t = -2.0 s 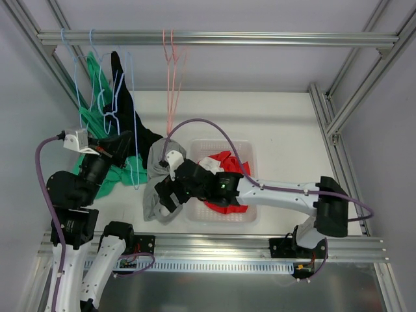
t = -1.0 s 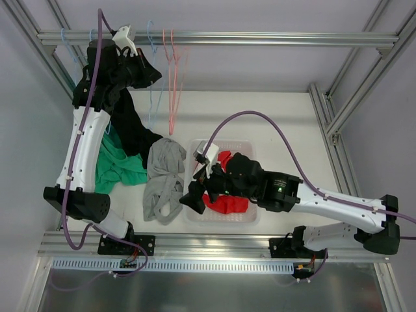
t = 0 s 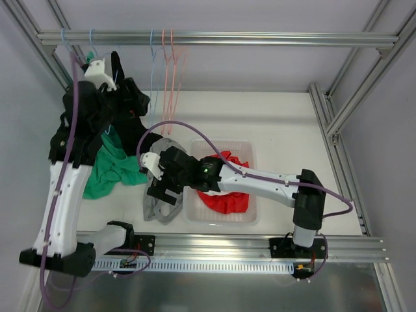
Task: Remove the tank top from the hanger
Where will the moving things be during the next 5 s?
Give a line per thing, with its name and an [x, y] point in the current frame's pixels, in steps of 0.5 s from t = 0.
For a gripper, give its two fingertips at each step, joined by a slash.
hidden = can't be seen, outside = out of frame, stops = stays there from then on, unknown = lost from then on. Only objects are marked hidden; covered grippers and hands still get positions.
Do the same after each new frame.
grey tank top: [164, 180] [164, 179] [164, 181] [161, 183] [212, 141] [223, 150] [222, 169] [222, 169] [222, 164] stops
blue wire hanger: [106, 83] [106, 83] [106, 83] [106, 83] [106, 83] [106, 83] [106, 83] [106, 83] [106, 83] [106, 84] [110, 96]
robot's left gripper: [123, 100]/[149, 97] [68, 162]/[96, 155] [70, 170]/[99, 163] [74, 171]/[102, 162] [75, 171]/[103, 162] [76, 167]/[104, 159] [84, 154]/[113, 148] [85, 111]/[116, 105] [91, 90]/[121, 85] [106, 81]/[112, 80] [109, 71]/[110, 71]
robot's right gripper: [162, 197]/[169, 173] [160, 197]/[164, 175] [167, 195]/[167, 194] [165, 169]/[166, 168] [225, 123]/[226, 121] [230, 138]/[231, 137] [222, 162]/[223, 161] [218, 159]/[237, 154] [229, 151]/[249, 139] [221, 179]/[233, 160] [218, 179]/[229, 160]

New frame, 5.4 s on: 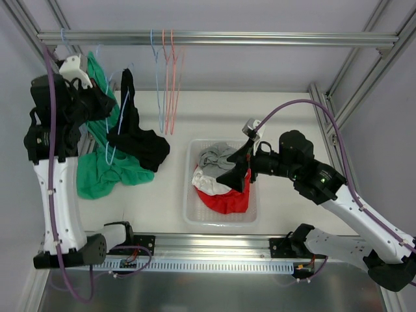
black tank top: [138, 133] [145, 157] [155, 173] [160, 177] [160, 176] [160, 175] [161, 175] [160, 179] [159, 186] [158, 190] [159, 190]
blue wire hanger: [114, 106] [131, 155] [152, 187] [157, 193] [157, 191] [154, 186] [149, 175] [130, 130] [111, 101] [97, 100] [91, 137]
robot's left gripper: [114, 100]/[114, 100] [133, 154]/[133, 154] [159, 190]/[159, 190] [162, 194]/[162, 194] [159, 191]/[159, 191] [159, 191]/[159, 191] [153, 187]/[153, 187] [127, 157]/[127, 158] [123, 106]/[123, 106] [91, 122]/[91, 122] [89, 160]/[89, 160]
robot's right gripper: [217, 179]/[227, 159] [204, 174]/[214, 156] [183, 165]/[194, 150] [183, 163]/[191, 155] [183, 165]/[188, 160] [190, 153]/[190, 153] [194, 124]/[194, 124] [182, 142]/[182, 142] [167, 187]/[167, 187] [156, 200]/[167, 180] [157, 202]/[166, 182]

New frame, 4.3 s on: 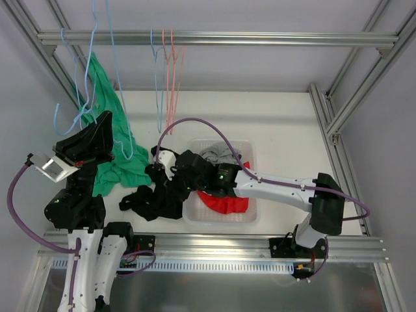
black tank top: [158, 190] [159, 190] [159, 191] [161, 196] [170, 183] [210, 157] [220, 169] [221, 182] [219, 189] [215, 195] [215, 195]
blue wire hanger: [99, 88] [93, 125] [89, 156] [93, 158] [93, 158] [93, 158] [108, 157] [118, 143] [125, 114] [138, 82] [149, 80]
robot's left gripper: [107, 110]/[108, 110] [81, 153]/[81, 153] [94, 168]/[94, 168] [97, 168]/[98, 168] [98, 168]/[98, 168] [99, 167]/[99, 167] [103, 165]/[104, 165] [126, 151]/[126, 151] [125, 103]/[125, 103] [136, 73]/[136, 73] [151, 82]/[153, 82]
robot's right gripper: [166, 194]/[167, 194] [151, 196]/[162, 176] [161, 207]/[169, 189] [163, 202]/[164, 202] [165, 168]/[165, 167] [219, 140]/[219, 139] [221, 154]/[222, 153] [215, 187]/[218, 186] [226, 171]/[245, 159] [222, 180]/[238, 167] [218, 183]/[233, 169]

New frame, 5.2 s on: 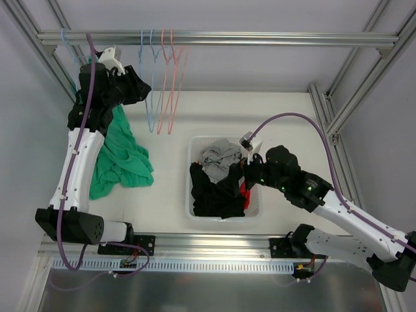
green tank top: [110, 143] [110, 143] [110, 143] [111, 143] [112, 141] [113, 143] [118, 153] [121, 162] [124, 167] [127, 170] [129, 172]
blue wire hanger: [81, 83] [81, 83] [81, 83] [82, 82] [86, 72] [91, 76] [104, 116] [129, 152] [152, 177] [154, 182] [155, 184]
robot's left gripper: [142, 88]/[150, 87] [69, 106]/[98, 92] [64, 112]/[90, 98] [79, 92]/[87, 88] [87, 77]/[87, 77] [95, 83]/[95, 83] [103, 113]/[104, 113] [134, 170]/[134, 170] [154, 186]/[155, 186] [157, 192]/[157, 192] [156, 194]/[156, 194]
robot's right gripper: [217, 183]/[233, 169] [217, 185]/[232, 170] [217, 189]/[229, 172] [211, 192]/[223, 175] [210, 193]/[221, 176] [210, 193]/[221, 176] [210, 191]/[221, 173] [207, 190]/[216, 171] [190, 175]/[202, 159] [177, 159]/[188, 145] [183, 147]/[183, 147]

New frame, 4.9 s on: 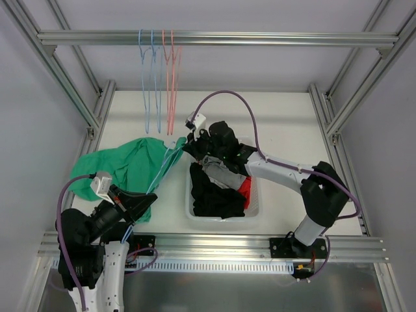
green tank top: [129, 172] [133, 171] [137, 170] [159, 142] [161, 153] [158, 164] [154, 172] [152, 169] [149, 165] [142, 170] [144, 186]
blue wire hanger: [156, 185] [148, 171] [140, 157] [145, 117] [141, 145] [135, 160] [129, 137] [111, 86] [97, 58] [88, 71] [70, 69]
robot's left gripper: [156, 194]/[156, 194] [150, 193]/[150, 194] [134, 170]/[134, 170] [137, 113]/[137, 113] [122, 157]/[123, 157] [130, 188]/[130, 188] [112, 187]/[112, 188] [116, 101]/[116, 101] [101, 80]/[101, 80] [92, 104]/[92, 104] [76, 92]/[76, 92]
robot's right gripper: [183, 148]/[183, 147] [197, 122]/[197, 122] [180, 129]/[180, 129] [178, 149]/[178, 149] [194, 113]/[194, 113] [190, 87]/[190, 87] [181, 114]/[181, 114] [169, 172]/[169, 172] [179, 187]/[179, 187] [163, 185]/[163, 185] [176, 190]/[176, 190]

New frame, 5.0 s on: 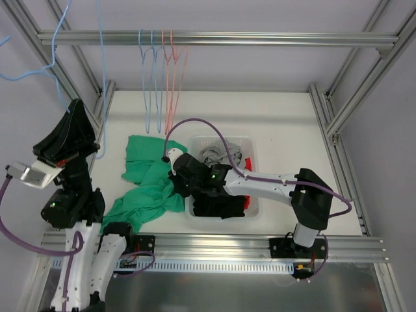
green tank top: [144, 187] [144, 187] [144, 187] [144, 187] [144, 187] [144, 189] [146, 195] [148, 203] [167, 196] [194, 182] [214, 173]
blue wire hanger: [68, 68] [100, 99] [125, 106] [132, 81] [137, 79] [143, 80] [141, 81] stops
robot's left gripper: [75, 98]/[76, 98] [99, 145]/[99, 145] [120, 107]/[121, 107] [126, 77]/[127, 77] [130, 87]/[136, 87] [58, 141]/[87, 130] [72, 169]/[100, 158] stops
robot's right gripper: [176, 190]/[176, 190] [159, 197]/[175, 180] [160, 195]/[175, 175] [162, 196]/[176, 176] [160, 202]/[173, 181] [152, 199]/[162, 178] [153, 194]/[162, 177] [154, 206]/[154, 205] [163, 170]/[163, 169] [218, 135]/[218, 134] [221, 157]/[222, 156]

